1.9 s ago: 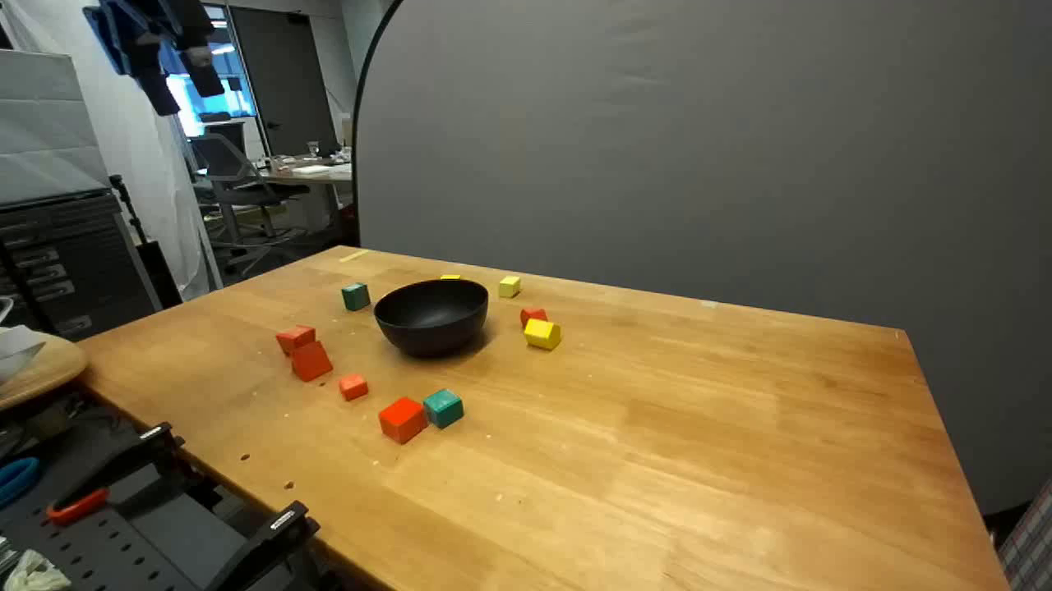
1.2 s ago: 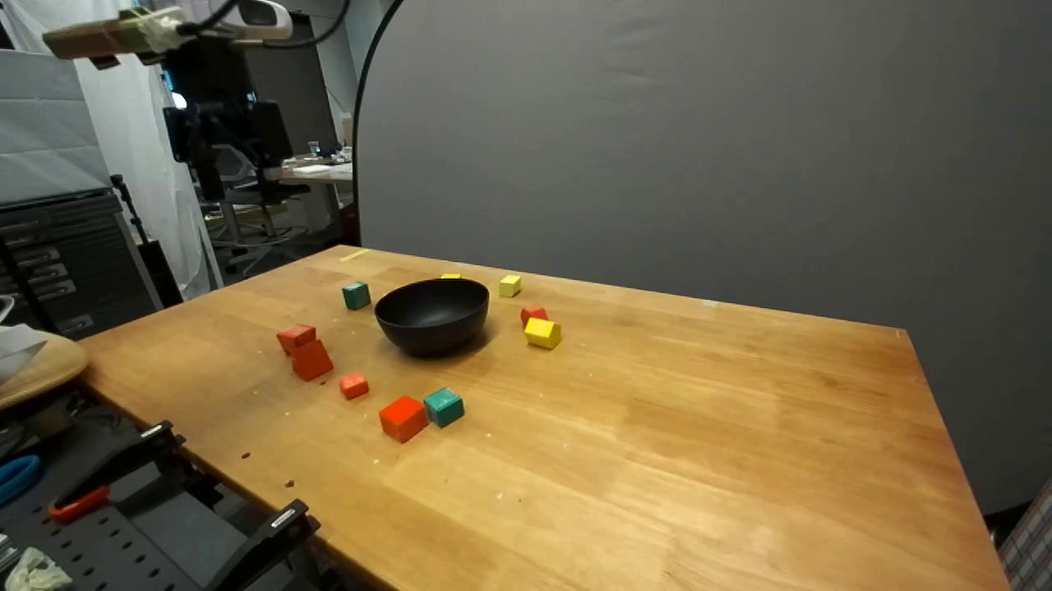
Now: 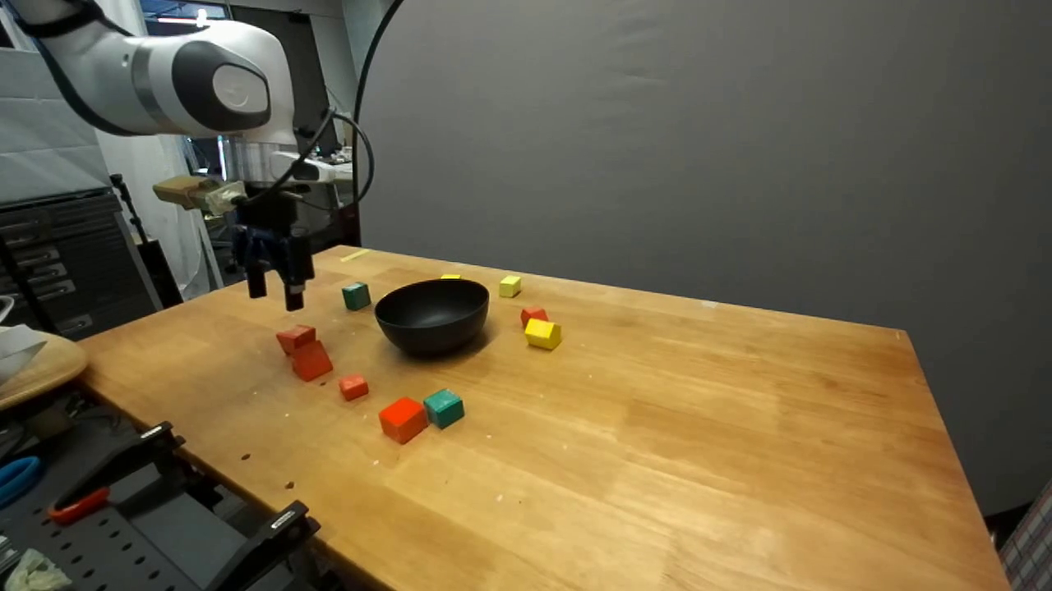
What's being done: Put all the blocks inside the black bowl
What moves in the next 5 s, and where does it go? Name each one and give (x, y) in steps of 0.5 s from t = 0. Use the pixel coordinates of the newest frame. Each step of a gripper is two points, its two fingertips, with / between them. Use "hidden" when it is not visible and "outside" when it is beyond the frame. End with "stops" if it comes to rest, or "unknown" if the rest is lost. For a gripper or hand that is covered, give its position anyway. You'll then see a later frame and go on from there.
red rectangular block: (296, 340) (296, 340) (296, 340) (323, 307) (350, 274) (390, 289) (425, 311) (431, 318) stops
gripper: (296, 308)/(261, 297) (311, 346)/(278, 336) (322, 349)/(297, 341) (315, 343)/(301, 339) (364, 289)/(353, 283) (420, 275)/(410, 268) (428, 281)/(410, 269) (363, 200)/(324, 193) (355, 199)/(315, 192) (379, 250)/(341, 244) (382, 278)/(344, 275)

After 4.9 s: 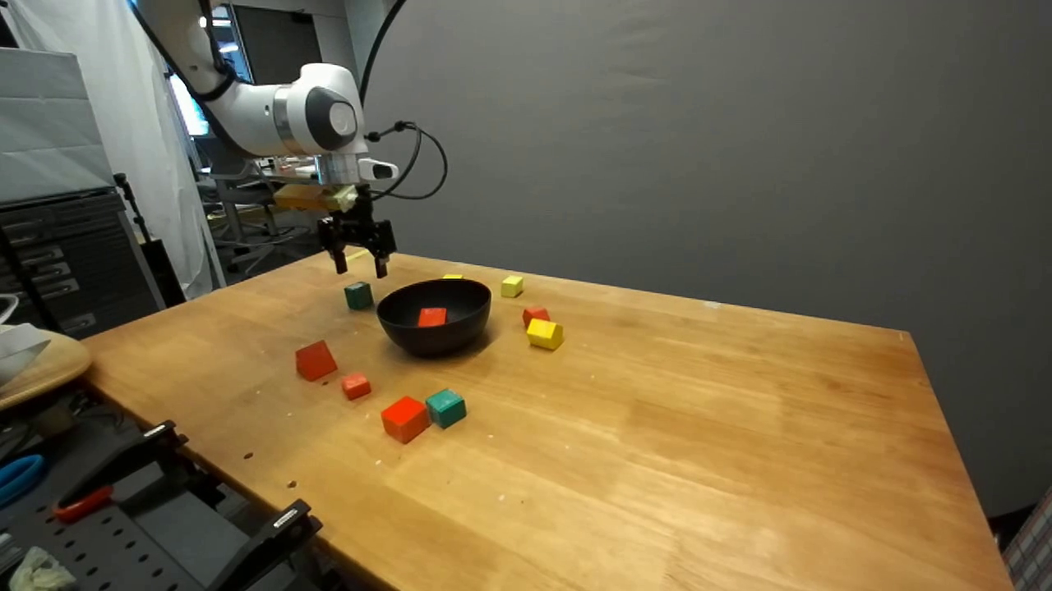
green cube: (357, 297) (355, 297) (347, 301) (344, 302) (345, 303) (345, 296) (374, 250) (398, 268) (421, 298) (442, 325) (442, 325)
gripper: (381, 277)/(343, 273) (381, 290)/(356, 287) (360, 294)/(349, 292) (359, 296)/(329, 288) (353, 305)/(329, 298) (348, 300)/(336, 296) (371, 246)/(362, 242) (412, 269)/(407, 266) (407, 286)/(400, 278) (377, 223)/(352, 218) (386, 213)/(348, 209)

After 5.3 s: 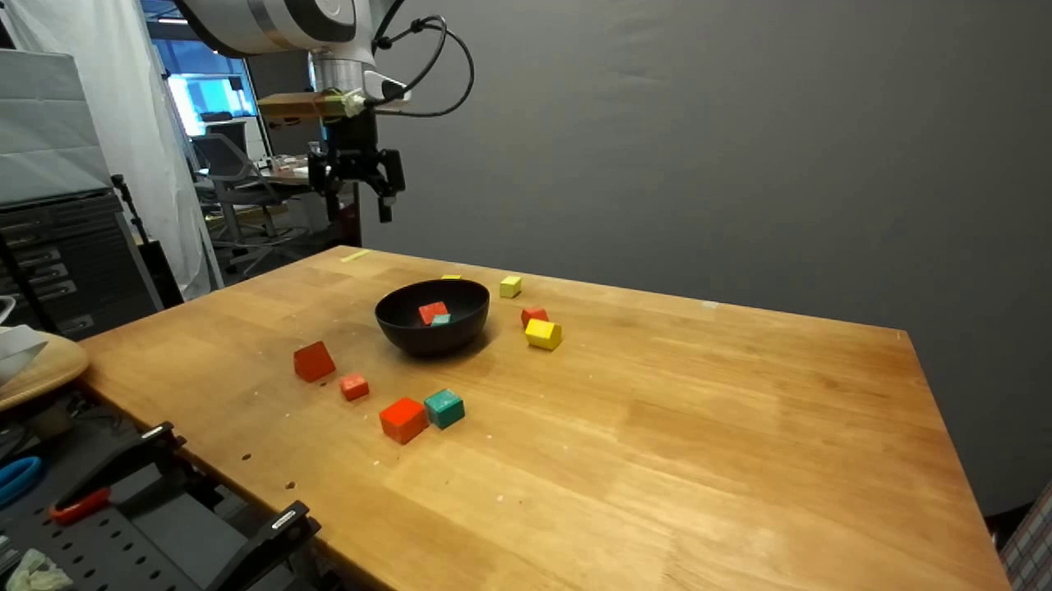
yellow block: (450, 282) (450, 282) (450, 282) (450, 282) (450, 282) (447, 265) (437, 252) (427, 282) (421, 328) stops
gripper: (387, 221)/(339, 221) (392, 216)/(340, 219) (434, 241)/(390, 247) (464, 258)/(423, 266) (471, 275)/(437, 281) (466, 275)/(448, 277) (455, 236)/(436, 239) (440, 291)/(422, 287) (450, 267)/(413, 259) (396, 194)/(347, 196) (395, 194)/(341, 197)

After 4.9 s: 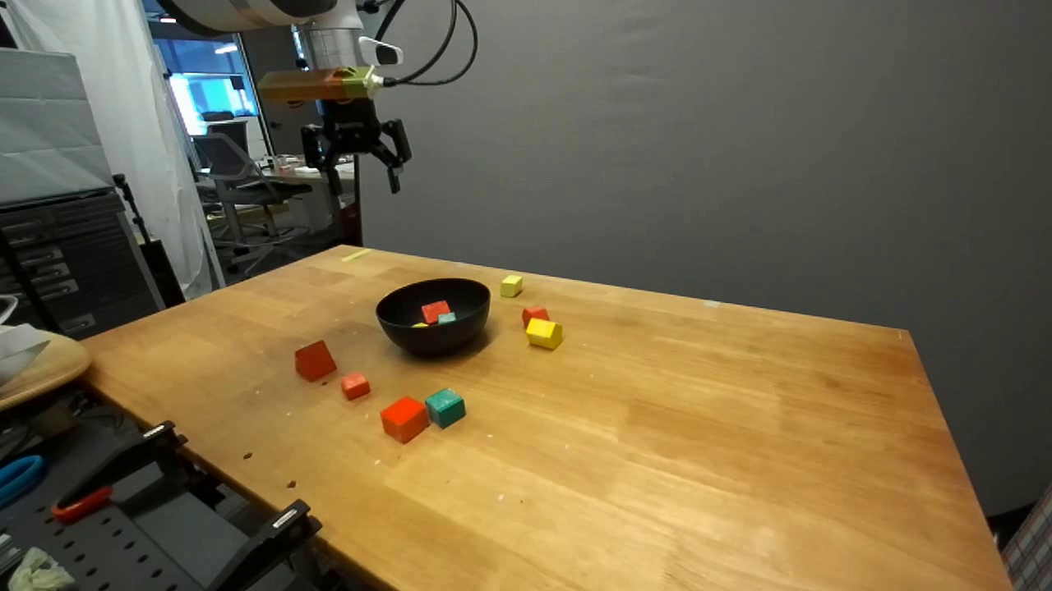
gripper: (395, 192)/(341, 196) (396, 226)/(344, 230) (398, 265)/(350, 266) (394, 304)/(354, 303) (384, 302)/(372, 302) (403, 297)/(377, 298) (414, 292)/(376, 293) (407, 299)/(394, 299) (428, 263)/(419, 264) (438, 274)/(429, 274) (438, 292)/(414, 287)

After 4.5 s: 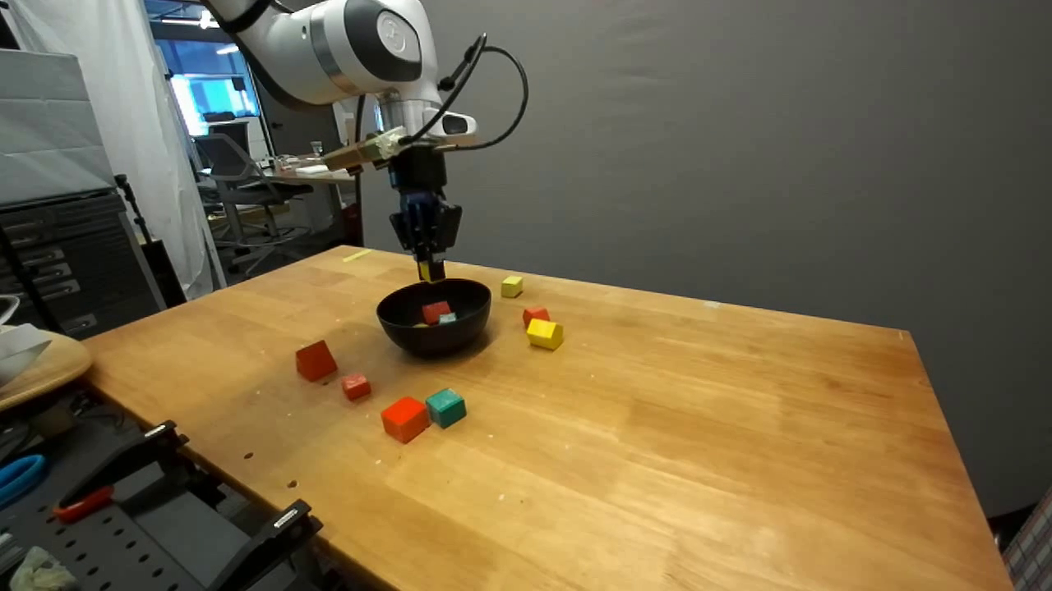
gripper: (438, 279)/(429, 279) (436, 290)/(411, 284) (341, 268)/(303, 259) (300, 312)/(263, 298) (298, 370)/(266, 353) (315, 372)/(291, 357) (309, 371)/(299, 362) (323, 351)/(314, 343) (342, 273)/(333, 263) (349, 320)/(337, 299) (353, 340)/(332, 319)

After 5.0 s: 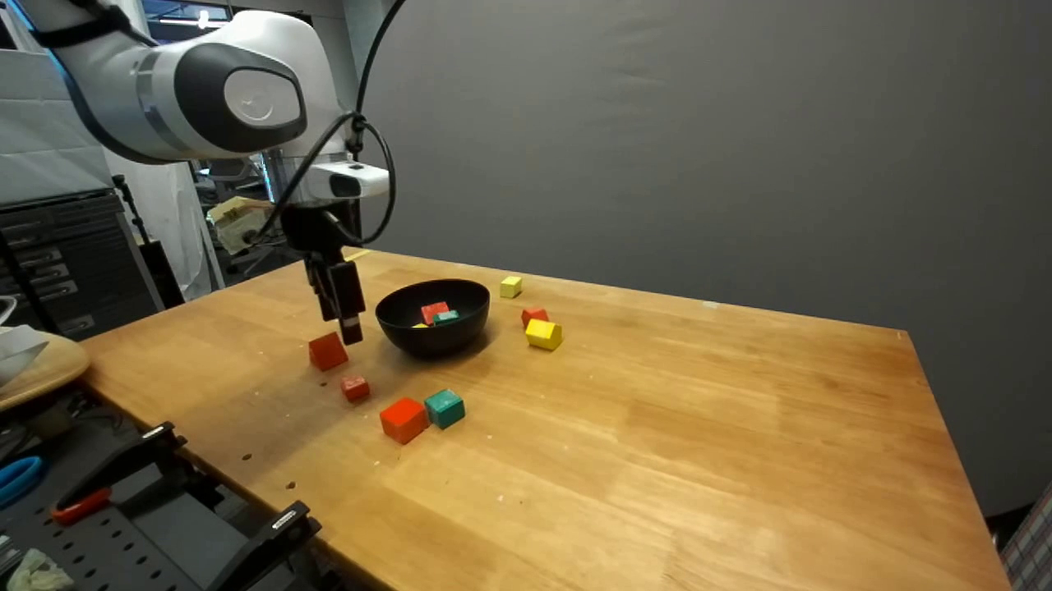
small red block: (353, 387) (353, 387) (353, 387) (360, 382) (368, 377) (378, 362) (426, 228) (438, 241) (449, 300) stops
gripper: (353, 340)/(332, 319) (371, 314)/(343, 296) (377, 344)/(347, 329) (369, 386)/(338, 367) (359, 407)/(343, 391) (374, 379)/(361, 370) (426, 240)/(411, 239) (442, 250)/(426, 248) (469, 243)/(431, 243) (450, 282)/(404, 280) (430, 307)/(376, 301)

